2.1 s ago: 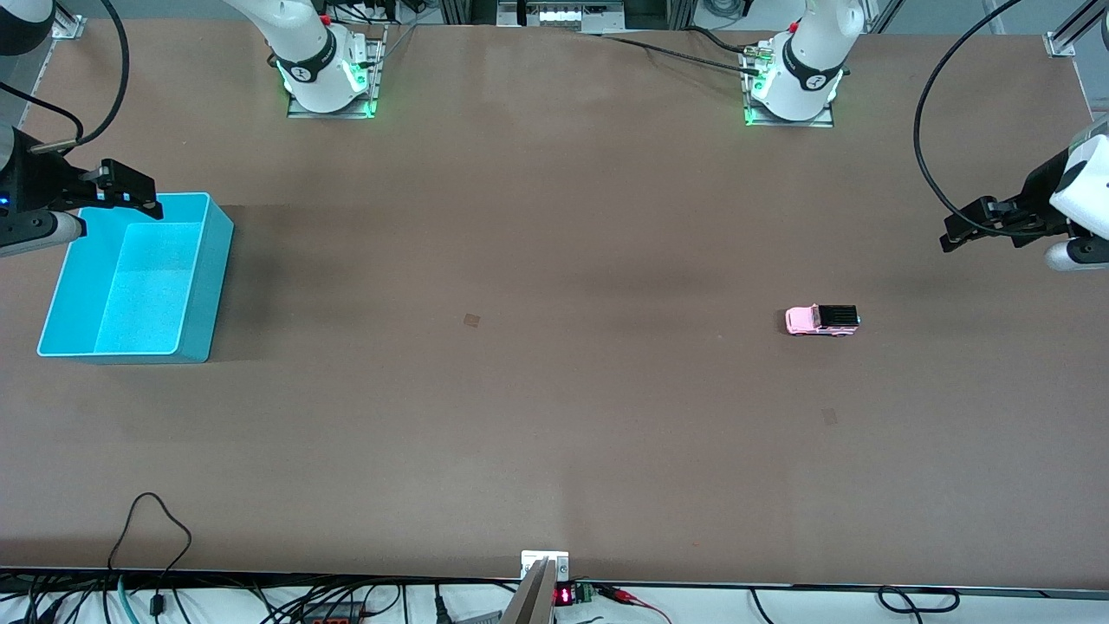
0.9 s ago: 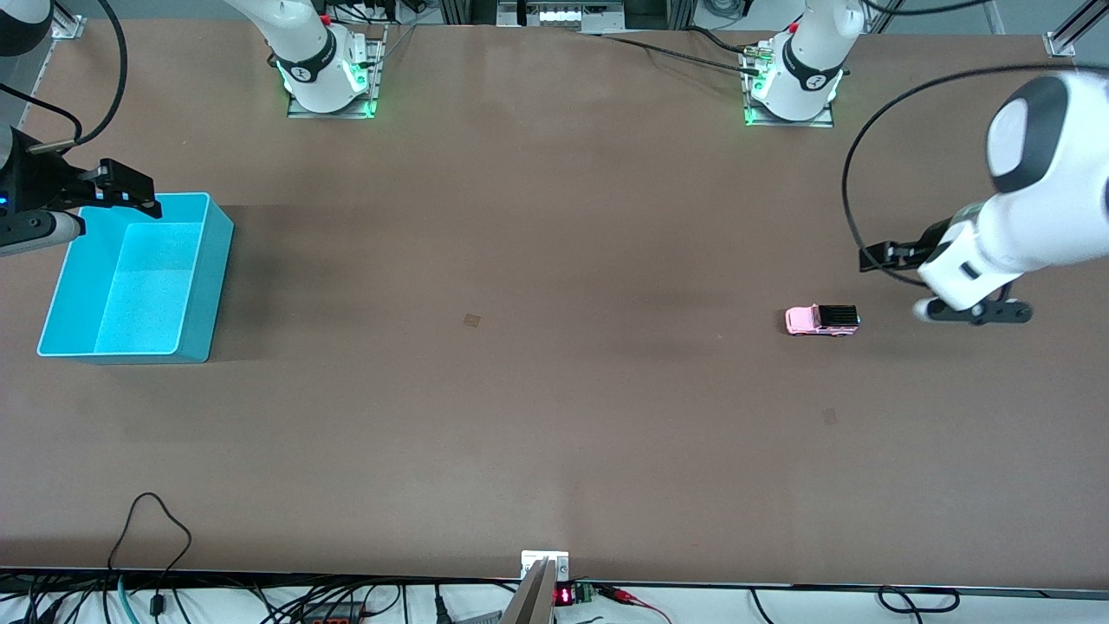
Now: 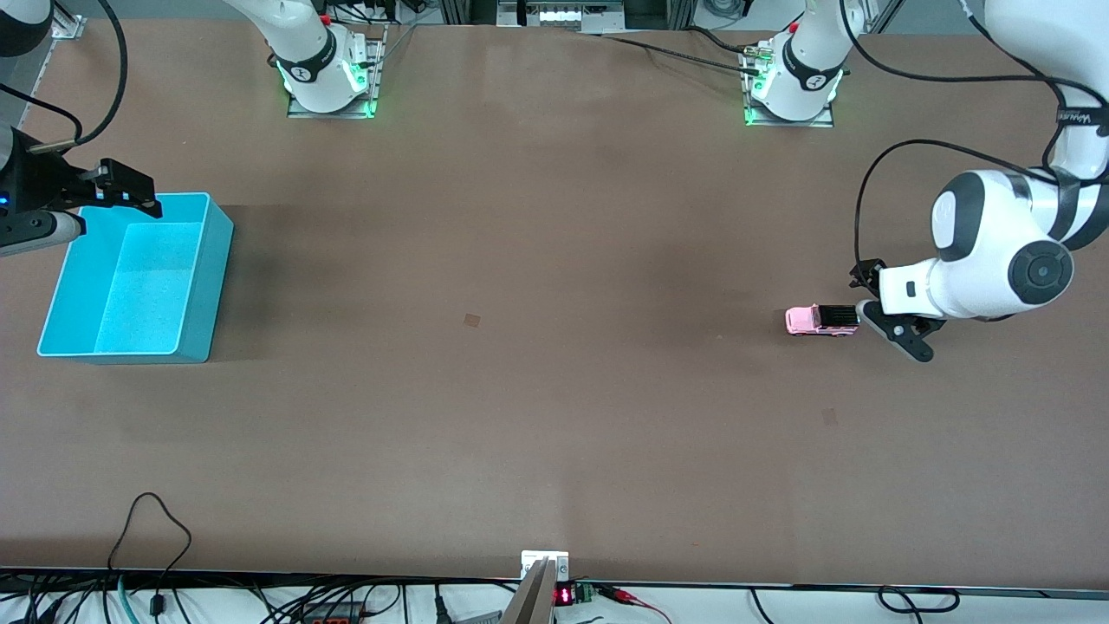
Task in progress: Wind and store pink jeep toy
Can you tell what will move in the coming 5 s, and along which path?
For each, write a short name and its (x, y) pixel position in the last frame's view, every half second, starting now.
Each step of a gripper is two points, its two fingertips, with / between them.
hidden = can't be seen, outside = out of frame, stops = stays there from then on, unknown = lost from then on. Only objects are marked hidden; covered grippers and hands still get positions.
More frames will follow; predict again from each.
robot's left gripper: (855, 284)/(892, 316) (844, 291)/(862, 334) (841, 294)/(850, 338) (834, 294)/(841, 338) (826, 293)/(832, 335) (826, 295)/(831, 333) stops

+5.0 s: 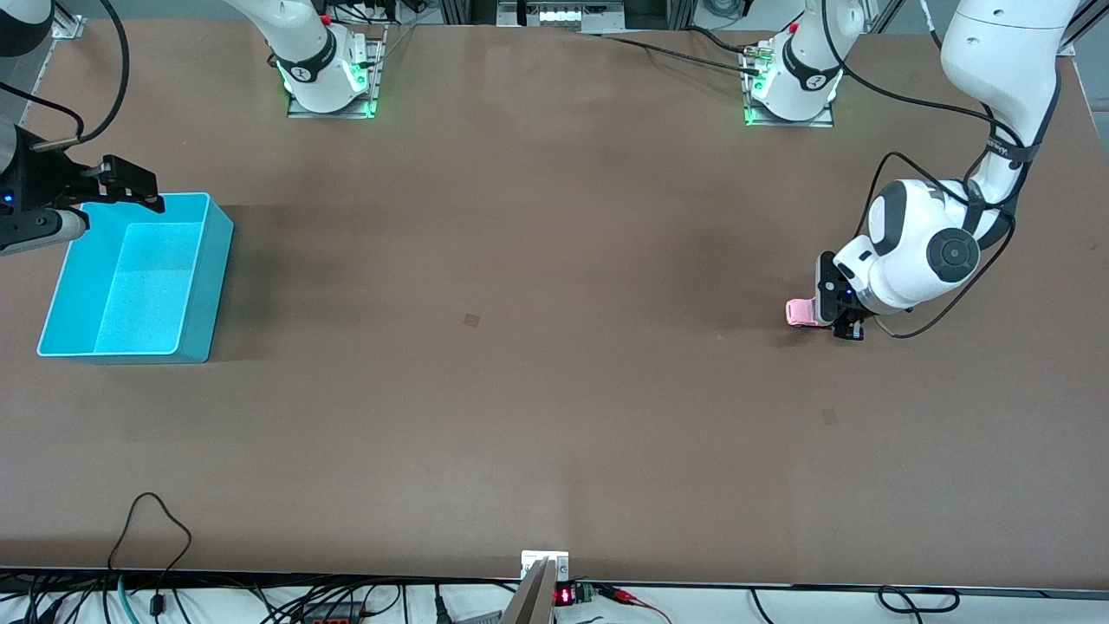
pink toy jeep: (821, 312) (836, 313) (858, 315) (880, 315) (902, 314) (924, 314) (910, 314) (861, 315) (784, 317) (680, 319) (550, 319)
robot's left gripper: (828, 302)/(829, 325) (840, 303)/(842, 326) (862, 304)/(864, 327) (885, 304)/(888, 327) (905, 304)/(908, 327) (929, 303)/(933, 326) (934, 295)/(938, 331) (966, 284)/(967, 336) (930, 285)/(928, 336) (908, 288)/(903, 338) (892, 300)/(887, 349)

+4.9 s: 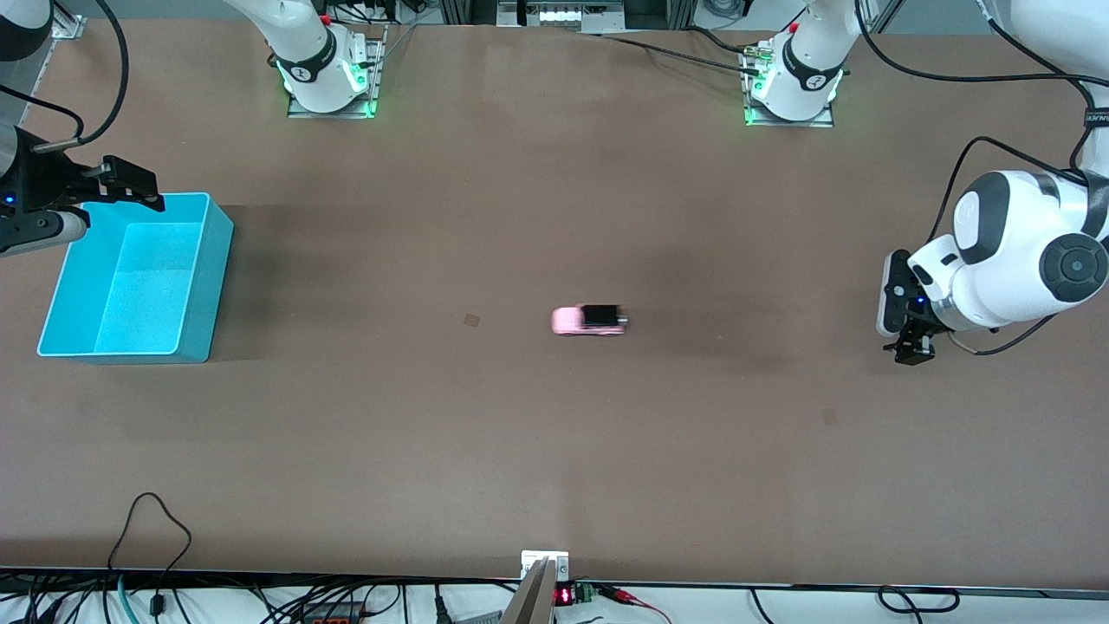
pink toy jeep: (589, 319) (450, 319) (321, 317) (244, 315) stops
robot's left gripper: (894, 297)/(889, 346) (877, 311)/(874, 360) (855, 317)/(873, 366) (877, 340)/(929, 366) (923, 345)/(980, 345) (944, 304)/(1006, 299) (938, 292)/(999, 287) (951, 292)/(1014, 287) (953, 274)/(1016, 270) stops
robot's right gripper: (91, 220)/(159, 205) (99, 226)/(165, 211) (107, 230)/(172, 216) (139, 234)/(201, 218) (170, 255)/(220, 226) (216, 266)/(254, 227) (232, 302)/(246, 256) (238, 326)/(247, 283) (246, 335)/(256, 293) (251, 335)/(259, 301) (263, 333)/(272, 309)

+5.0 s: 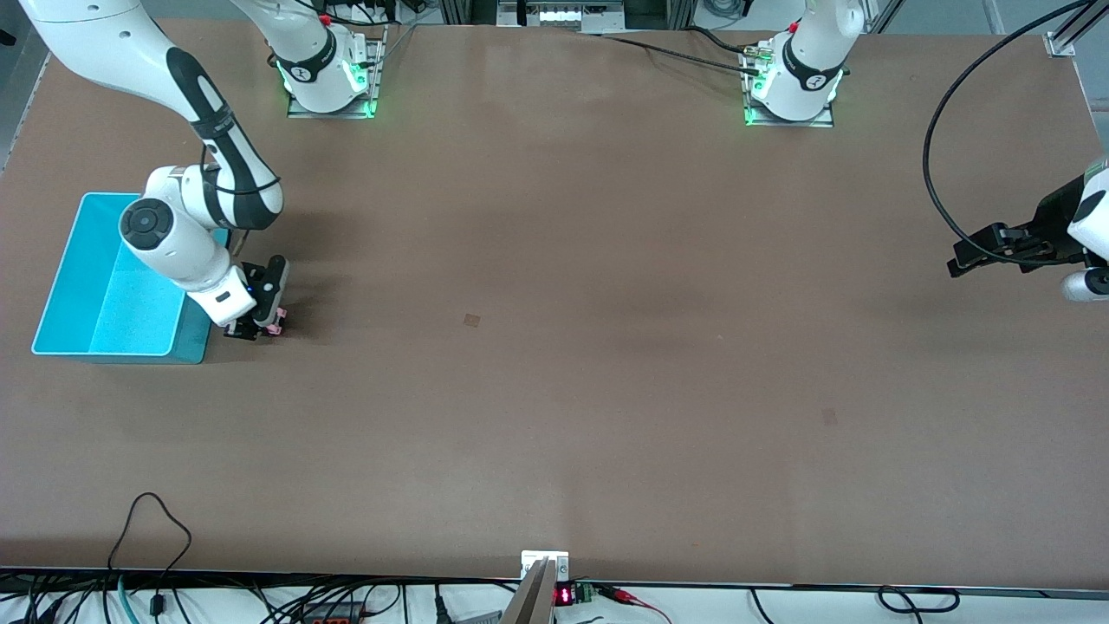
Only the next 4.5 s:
pink toy jeep: (253, 317) (214, 295) (174, 272) (143, 254) (158, 257) (167, 261) stops
robot's right gripper: (263, 333)/(272, 309) (247, 323)/(272, 303) (121, 274)/(155, 265) (127, 276)/(157, 274) (143, 276)/(171, 275) (148, 279)/(179, 278) (116, 294)/(165, 291) (63, 258)/(123, 248) (74, 216)/(142, 204) (109, 215)/(176, 204)

